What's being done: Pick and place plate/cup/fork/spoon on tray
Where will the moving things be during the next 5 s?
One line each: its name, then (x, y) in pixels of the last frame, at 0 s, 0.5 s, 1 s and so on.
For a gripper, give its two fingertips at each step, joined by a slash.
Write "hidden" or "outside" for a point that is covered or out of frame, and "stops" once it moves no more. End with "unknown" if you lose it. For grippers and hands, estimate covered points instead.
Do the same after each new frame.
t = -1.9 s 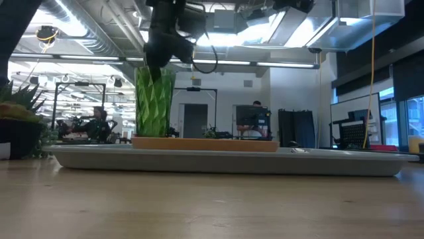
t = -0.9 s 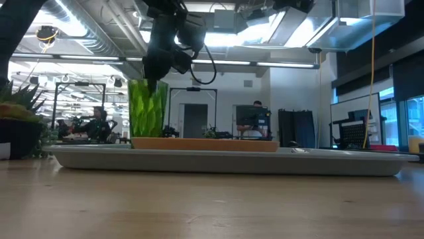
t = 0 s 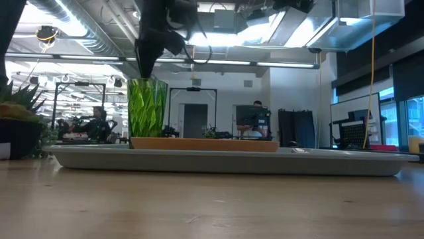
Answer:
robot's left gripper: (145, 81)/(145, 81) (126, 69)/(129, 70) (105, 97)/(109, 98) (95, 124)/(99, 125) (96, 134)/(100, 135) (111, 128)/(114, 128) (112, 127)/(115, 127) (102, 127)/(105, 128) (98, 134)/(101, 135) (110, 136)/(112, 137) (108, 135)/(109, 136)

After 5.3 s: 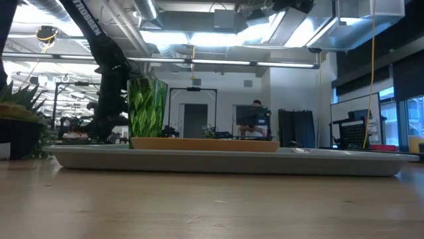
robot's left gripper: (102, 139)/(104, 140) (98, 138)/(100, 140) (101, 141)/(103, 143) (105, 141)/(107, 142) (114, 143)/(114, 144) (84, 140)/(86, 142) (85, 142)/(88, 144) (87, 143)/(89, 144) (88, 143)/(91, 145) (90, 144)/(90, 144) (101, 134)/(101, 134)

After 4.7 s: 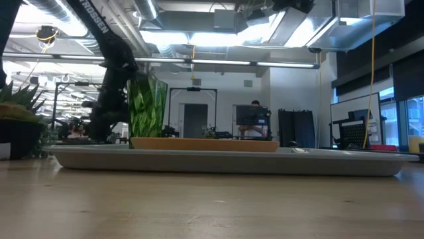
robot's left gripper: (97, 140)/(97, 140) (97, 134)/(97, 134) (90, 134)/(91, 135) (91, 135)/(94, 136) (96, 135)/(100, 137) (96, 135)/(100, 137) (101, 137)/(105, 139) (102, 140)/(102, 140) (84, 136)/(84, 136) (73, 134)/(73, 134) (55, 133)/(55, 133)

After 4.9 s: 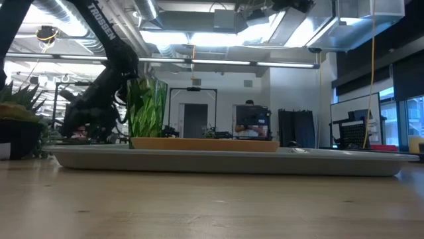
robot's left gripper: (58, 131)/(58, 131) (49, 146)/(49, 146) (55, 152)/(55, 152) (61, 152)/(61, 152) (86, 152)/(86, 152) (95, 142)/(95, 142) (99, 108)/(99, 108) (93, 107)/(97, 108) (101, 107)/(105, 108) (109, 107)/(114, 107) (100, 114)/(105, 114)
robot's right gripper: (274, 2)/(274, 10) (274, 2)/(274, 10) (274, 2)/(274, 10) (274, 2)/(274, 9) (274, 2)/(274, 9) (274, 2)/(274, 10) (274, 2)/(274, 10) (274, 2)/(274, 10) outside (240, 6)/(242, 12) (236, 21)/(237, 23)

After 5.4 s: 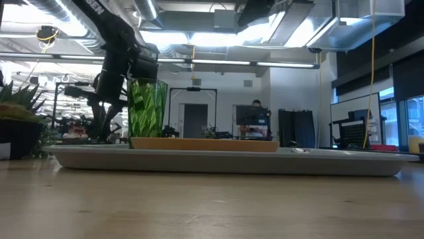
robot's left gripper: (95, 130)/(100, 131) (95, 130)/(100, 131) (94, 130)/(99, 131) (92, 138)/(96, 138) (91, 137)/(95, 137) (92, 139)/(97, 139) (90, 146)/(94, 147) (90, 143)/(94, 143) (91, 144)/(96, 144) (89, 146)/(94, 146) (89, 148)/(94, 149)

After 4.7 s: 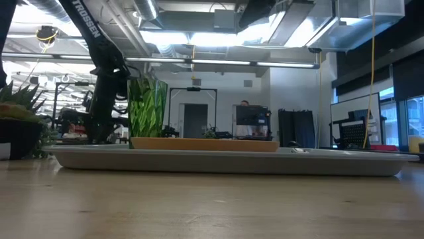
robot's left gripper: (90, 146)/(94, 146) (90, 148)/(94, 149) (89, 148)/(93, 148) (91, 148)/(91, 148) (96, 147)/(96, 147) (96, 147)/(96, 147) (98, 142)/(99, 142) (98, 140)/(99, 140) (95, 141)/(97, 141) (93, 141)/(98, 142) (90, 141)/(96, 141)

